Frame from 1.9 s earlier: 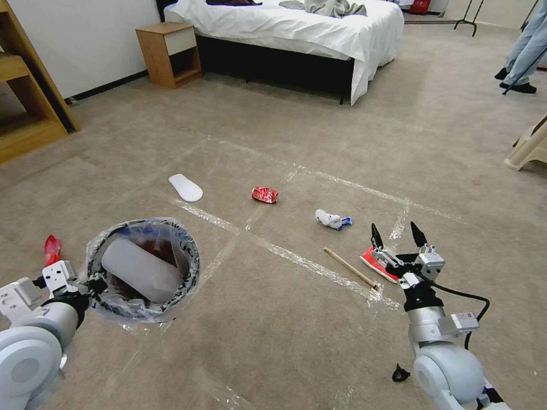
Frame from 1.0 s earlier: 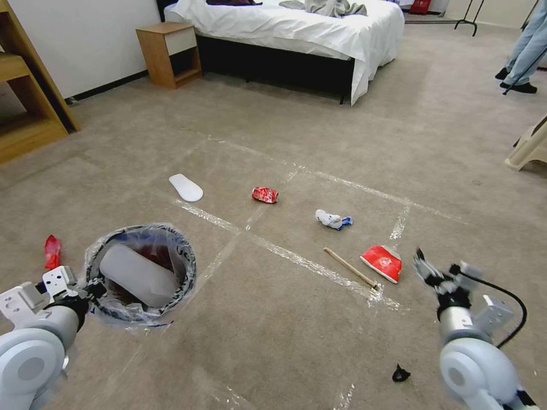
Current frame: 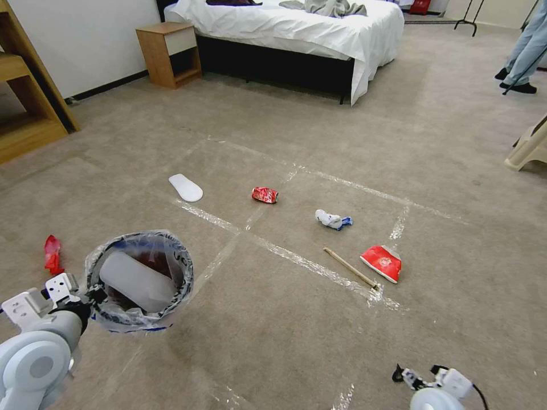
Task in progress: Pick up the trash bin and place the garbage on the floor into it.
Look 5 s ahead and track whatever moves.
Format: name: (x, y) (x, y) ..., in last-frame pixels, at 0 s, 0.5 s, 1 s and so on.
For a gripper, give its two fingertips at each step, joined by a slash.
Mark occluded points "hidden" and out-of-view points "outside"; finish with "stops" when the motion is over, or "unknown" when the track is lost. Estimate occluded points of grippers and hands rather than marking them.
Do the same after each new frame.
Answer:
trash bin with plastic liner: (139, 282) (138, 282) (139, 282) (140, 282) (144, 281) (148, 281) (152, 280) (156, 282) (153, 279) (151, 277) (150, 274)
small black crumpled scrap: (400, 374) (400, 374) (396, 375) (391, 375) (376, 313) (360, 251) (344, 189) (238, 202) (158, 238) (123, 264) (118, 268)
robot's left gripper: (102, 285)/(103, 285) (101, 285)/(102, 285) (102, 284)/(103, 284) (104, 285)/(104, 284) (103, 285)/(103, 285) (103, 284)/(104, 284) (114, 282)/(114, 282) (119, 283)/(119, 283) (116, 280)/(116, 279) (114, 278)/(114, 278) (115, 275)/(115, 275)
robot's right gripper: (449, 405)/(413, 373) (427, 391)/(398, 367) (416, 388)/(393, 369) (404, 379)/(397, 373) (403, 373)/(403, 372) (400, 268)/(400, 268) (342, 196)/(342, 197) (250, 205)/(250, 205) (166, 249)/(166, 249) (130, 271)/(130, 272) (128, 272)/(128, 272)

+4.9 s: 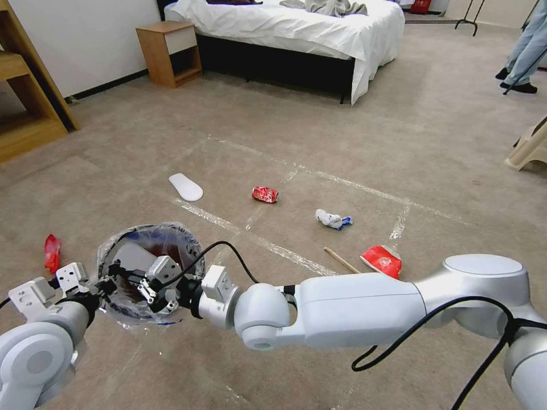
trash bin with plastic liner: (150, 274) (150, 274) (149, 272) (149, 272) (149, 272) (148, 274) (146, 274) (143, 270) (139, 266) (130, 266) (127, 262)
small black crumpled scrap: (114, 269) (135, 262) (153, 260) (157, 265) (159, 271) hidden hidden hidden hidden hidden hidden
robot's left gripper: (114, 275)/(115, 275) (115, 276)/(115, 275) (113, 275)/(113, 274) (113, 274)/(113, 274) (113, 275)/(113, 275) (113, 276)/(113, 276) (111, 278)/(112, 277) (110, 278)/(110, 278) (102, 271)/(103, 271) (92, 269)/(92, 269) (89, 265)/(89, 265)
robot's right gripper: (125, 274)/(125, 274) (144, 267)/(144, 267) (161, 264)/(161, 264) (165, 266)/(165, 267) (169, 262)/(155, 279) (179, 254)/(151, 289) (148, 215)/(107, 250) (153, 94)/(93, 111) (387, 46)/(347, 34) (534, 116)/(477, 106) (441, 208)/(398, 207)

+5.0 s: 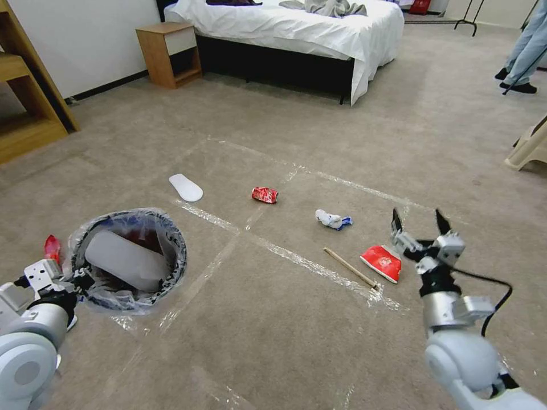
trash bin with plastic liner: (127, 262) (120, 261) (114, 265) (112, 266) (114, 267) (114, 267) (114, 268) (115, 269) (115, 270) stops
robot's left gripper: (89, 265)/(89, 265) (81, 267)/(82, 267) (76, 273)/(76, 273) (74, 275)/(74, 275) (76, 275)/(77, 275) (76, 276)/(77, 276) (76, 276)/(77, 276) (77, 278)/(77, 277) stops
robot's right gripper: (441, 208)/(398, 207) (433, 228)/(391, 228) (426, 230)/(386, 230) (421, 231)/(381, 232) (416, 232)/(380, 232) (414, 232)/(378, 233) (413, 230)/(378, 231) (412, 231)/(376, 233) stops

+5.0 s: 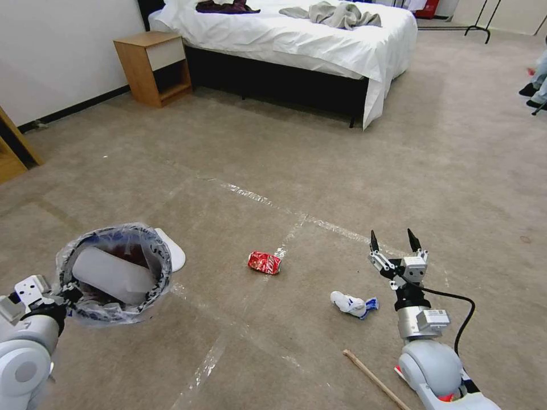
trash bin with plastic liner: (114, 274) (111, 280) (114, 285) (107, 288) (104, 286) (104, 286) (102, 285) (101, 284) (99, 284) (98, 283) (95, 282)
robot's left gripper: (76, 281)/(77, 281) (72, 286)/(72, 285) (73, 289)/(74, 289) (68, 291)/(68, 291) (62, 289)/(62, 289) (64, 290)/(64, 289) (62, 289)/(62, 288) (61, 289)/(62, 288) (60, 288)/(61, 288) (58, 288)/(58, 288) (55, 288)/(55, 287)

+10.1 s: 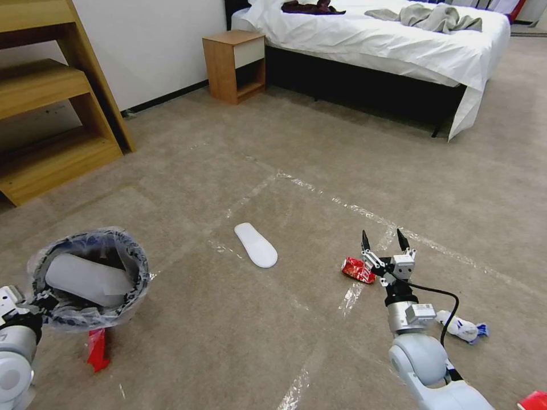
robot's right gripper: (399, 232)/(364, 233) (399, 231)/(365, 232) (396, 232)/(362, 233) (394, 232)/(360, 233) (392, 232)/(359, 234) (392, 232)/(359, 233) (392, 231)/(359, 233) stops

